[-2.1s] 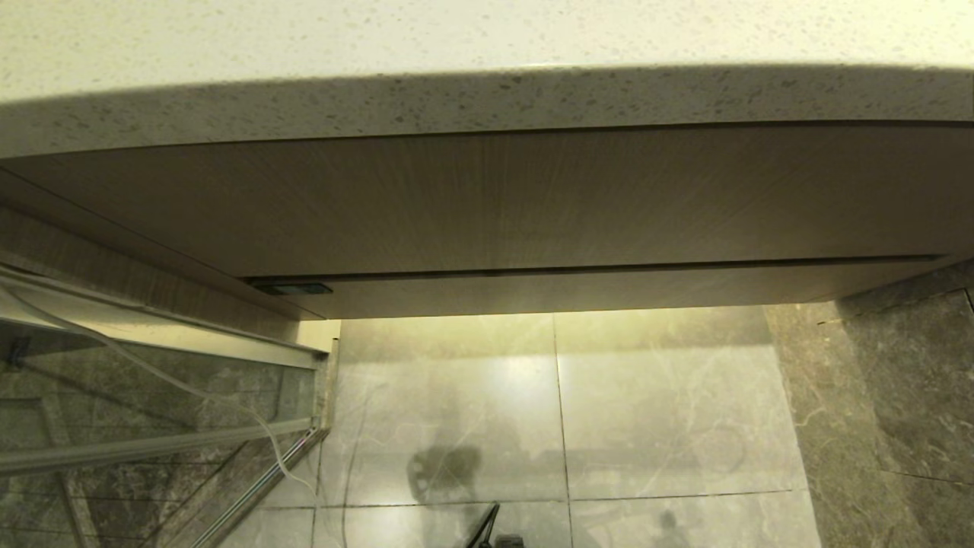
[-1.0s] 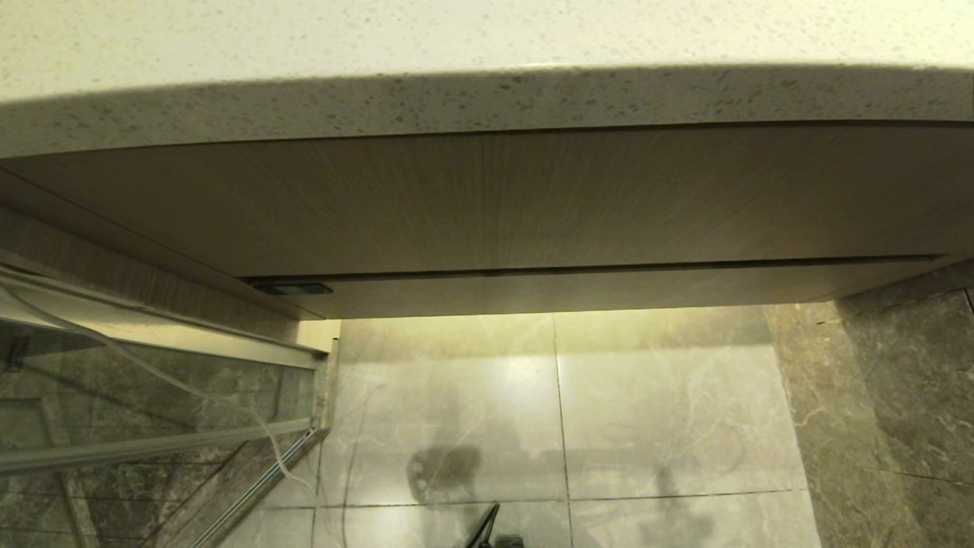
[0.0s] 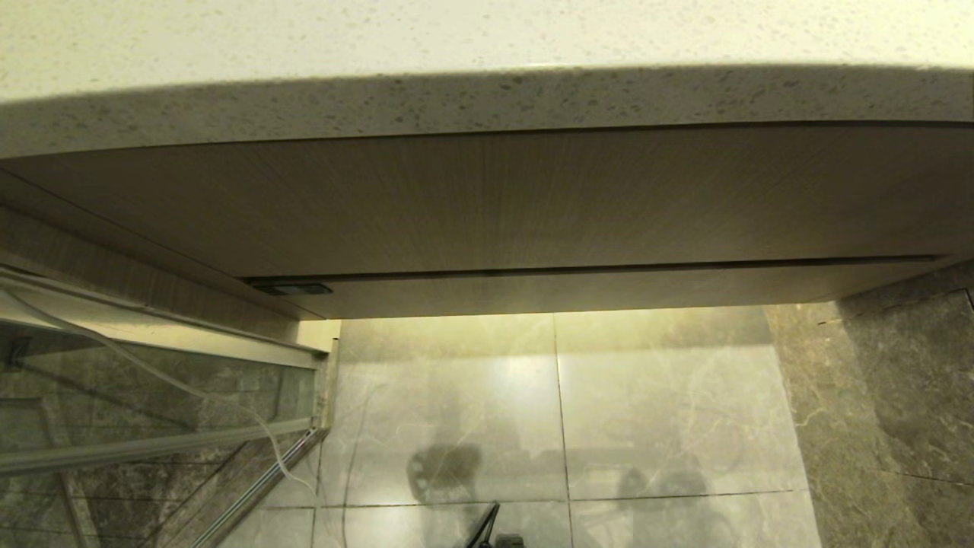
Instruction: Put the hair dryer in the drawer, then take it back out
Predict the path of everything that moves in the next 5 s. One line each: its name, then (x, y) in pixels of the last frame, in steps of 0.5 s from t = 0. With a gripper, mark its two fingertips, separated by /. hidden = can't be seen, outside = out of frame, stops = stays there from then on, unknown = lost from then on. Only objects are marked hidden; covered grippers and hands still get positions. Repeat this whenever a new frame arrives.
robot's right gripper: outside outside outside (903, 510)/(902, 505) (796, 440)/(796, 436) (754, 404)/(754, 402) (739, 399)/(739, 388) (717, 394)/(720, 341) (695, 401)/(696, 333) (681, 390)/(681, 317) (685, 380)/(687, 306)

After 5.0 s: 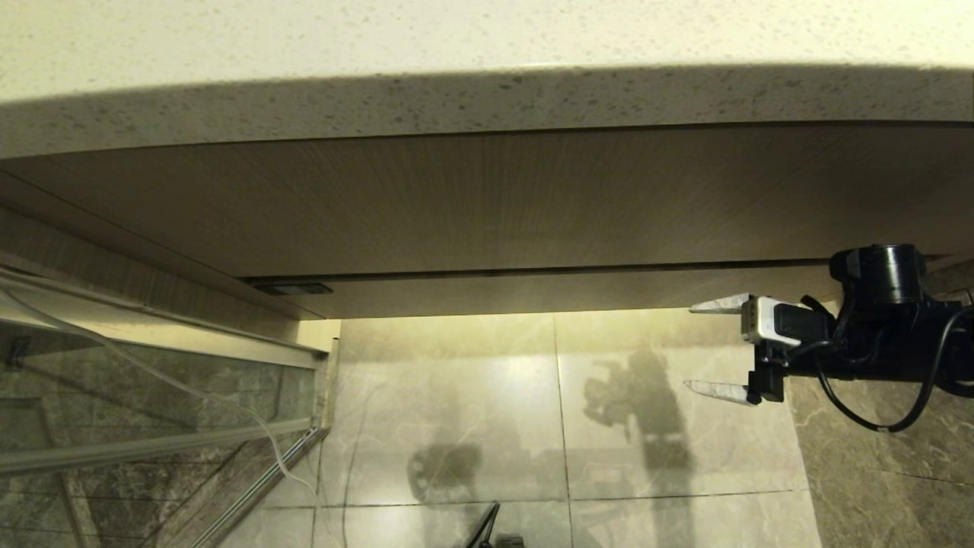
robot's right gripper: (685, 380)/(687, 306) (685, 371)/(691, 295) (692, 373)/(698, 294) (696, 375)/(697, 296) (709, 356)/(714, 282) (700, 354)/(709, 282) (685, 341)/(698, 271) (675, 329)/(692, 261) (674, 329)/(690, 262) (672, 331)/(688, 265) (671, 323)/(690, 257)

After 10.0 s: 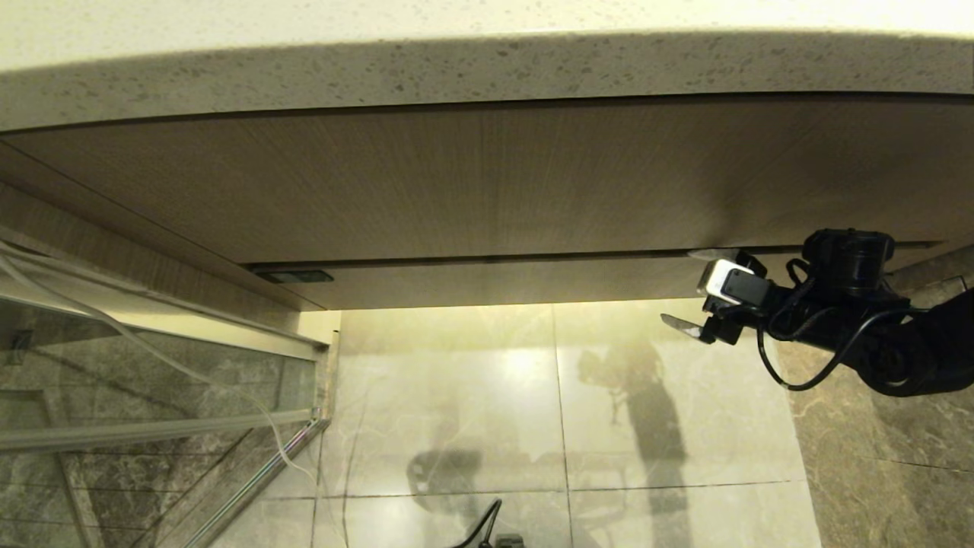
wooden drawer: (586, 279) (586, 279) (586, 279) (586, 296) (586, 318) (586, 313) (586, 312) (586, 318) (586, 330) (589, 357) (592, 386)
robot's right gripper: (661, 318)/(685, 256) (657, 315)/(681, 255) (657, 322)/(678, 263) (670, 357)/(680, 294) (686, 383)/(689, 317) (767, 418)/(744, 341) (803, 426)/(777, 344) (801, 400)/(782, 319) (829, 395)/(814, 308) (905, 431)/(882, 319) outside

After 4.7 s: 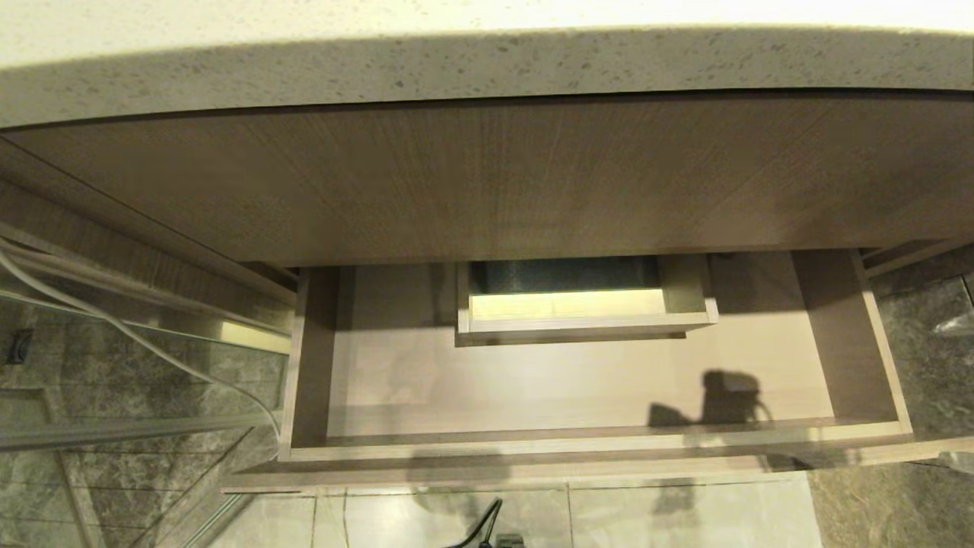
wooden drawer: (590, 371) (593, 399) (594, 404) stops
robot's right gripper: (944, 439)/(926, 315) outside outside outside outside outside outside outside outside outside outside

